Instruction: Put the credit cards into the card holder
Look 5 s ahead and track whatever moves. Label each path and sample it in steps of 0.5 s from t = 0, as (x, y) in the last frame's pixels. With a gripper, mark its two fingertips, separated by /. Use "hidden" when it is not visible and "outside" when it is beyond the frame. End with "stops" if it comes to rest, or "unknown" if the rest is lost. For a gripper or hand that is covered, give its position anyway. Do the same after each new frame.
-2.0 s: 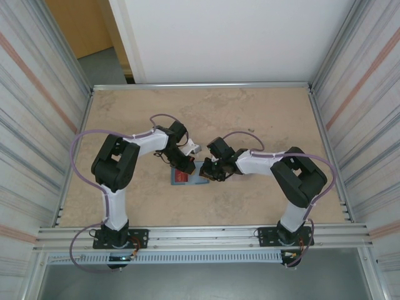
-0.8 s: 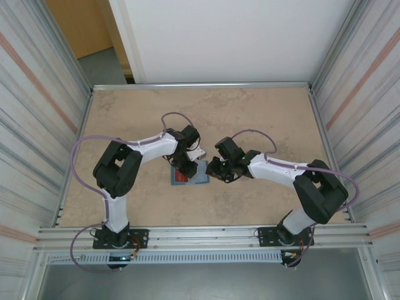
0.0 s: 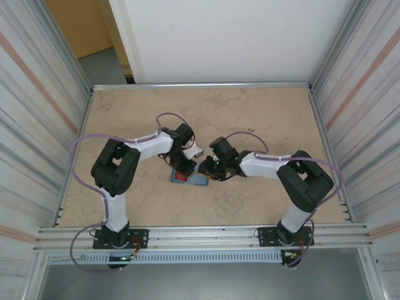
robot's left gripper: (191, 175)/(191, 175) (191, 175)/(191, 175) (191, 175)/(191, 175) (191, 175)/(191, 175) (186, 168)/(191, 171) (160, 147)/(169, 148) (153, 148)/(164, 150) (158, 150)/(161, 151) (175, 150)/(177, 151) (200, 147)/(200, 147) (225, 156)/(225, 156)
robot's right gripper: (200, 172)/(203, 174) (196, 170)/(202, 173) (196, 169)/(203, 174) (197, 171)/(199, 173) (196, 172)/(196, 172) (183, 169)/(183, 169) (170, 172)/(175, 173) (173, 172)/(179, 173) (201, 161)/(211, 162) (226, 157)/(244, 159) (251, 159)/(269, 163)

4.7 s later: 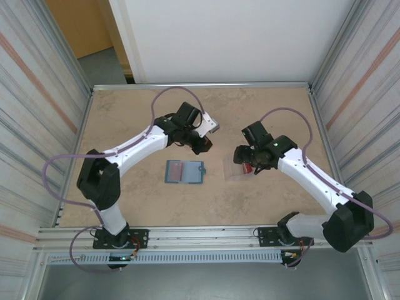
robot's left gripper: (211, 147)/(211, 147) (232, 162)/(232, 162) (232, 168)/(233, 168) stops
robot's right gripper: (239, 158)/(257, 161) (253, 160)/(271, 166) (250, 159)/(266, 164) (249, 162)/(264, 166) (251, 163)/(265, 167) (252, 164)/(265, 167) (253, 164)/(261, 165) (253, 164)/(257, 164) (249, 164)/(261, 165) (251, 165)/(260, 166) (252, 164)/(258, 165)

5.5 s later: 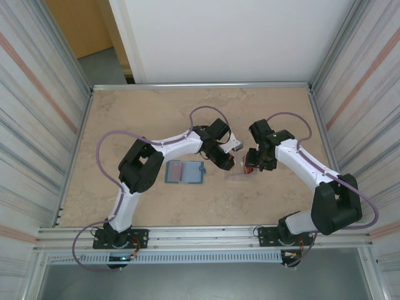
red VIP credit card: (249, 164) (249, 164) (251, 164) (251, 164) (251, 164) (250, 164) (250, 164) (243, 150) (228, 143) (208, 137) (195, 138)
robot's left gripper: (232, 169)/(232, 169) (232, 169)/(232, 169) (232, 169)/(232, 169) (232, 168)/(232, 169) (232, 168)/(232, 169) (232, 168)/(232, 168) (232, 169)/(232, 169) (226, 163)/(227, 164) (192, 128)/(199, 132) (188, 134)/(190, 137) (189, 136)/(189, 139)
robot's right gripper: (250, 164)/(261, 166) (250, 166)/(262, 168) (252, 165)/(260, 166) (253, 165)/(258, 166) (254, 165)/(256, 166) (253, 165)/(253, 165) (251, 164)/(251, 164) (245, 155)/(245, 155) (231, 146)/(231, 146) (211, 140)/(211, 140) (198, 143)/(198, 143)

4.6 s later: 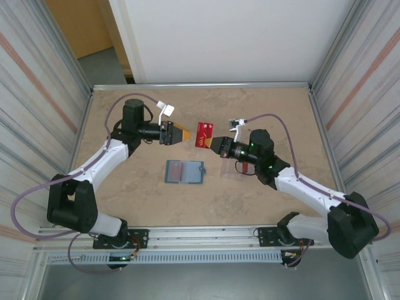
red VIP credit card: (204, 136) (195, 138) (195, 137) (194, 137) (193, 137) (194, 140) (196, 143) (196, 159) (189, 169) (186, 172) (186, 173)
robot's left gripper: (189, 133)/(190, 136) (189, 136)/(189, 138) (189, 138)/(189, 138) (187, 138)/(187, 138) (187, 138)/(187, 138) (188, 140)/(188, 140) (174, 129)/(176, 131) (169, 157)/(169, 157) (170, 167)/(170, 167) (169, 171)/(169, 171) (169, 172)/(169, 172)
robot's right gripper: (206, 141)/(206, 141) (198, 143)/(198, 143) (198, 144)/(200, 144) (200, 139)/(204, 138) (199, 143)/(203, 141) (199, 142)/(200, 142) (202, 145)/(202, 145) (201, 161)/(201, 161) (192, 169)/(192, 169) (190, 172)/(190, 172) (189, 173)/(189, 173)

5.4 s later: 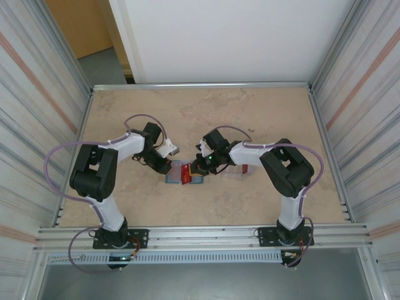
red VIP credit card: (186, 174) (188, 174) (186, 173) (185, 172) (183, 172) (182, 171) (181, 171) (180, 171) (178, 172) stops
robot's right gripper: (190, 173)/(190, 173) (191, 174)/(191, 174) (191, 173)/(191, 173) (190, 172)/(190, 172) (190, 172)/(190, 172) (186, 172)/(186, 172) (185, 172)/(187, 173) (186, 174)/(187, 174) (182, 173)/(183, 174) (180, 173)/(181, 173) (178, 174)/(181, 175)

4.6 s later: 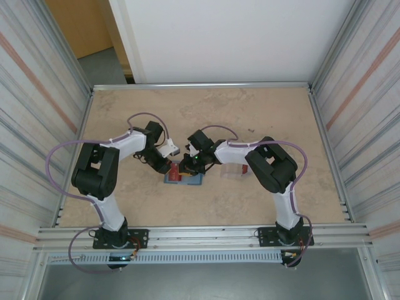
robot's left gripper: (168, 172)/(169, 172) (167, 171)/(167, 171) (166, 171)/(166, 171) (166, 171)/(166, 171) (166, 171)/(166, 171) (166, 171)/(166, 171) (166, 171)/(166, 171) (166, 171)/(166, 171) (169, 164)/(169, 164) (177, 170)/(177, 170) (179, 172)/(179, 172)
robot's right gripper: (179, 173)/(181, 174) (178, 174)/(181, 175) (177, 175)/(180, 176) (176, 175)/(179, 176) (178, 169)/(183, 171) (189, 177)/(195, 178) (188, 180)/(193, 181) (182, 178)/(187, 179) (180, 177)/(185, 177) stops

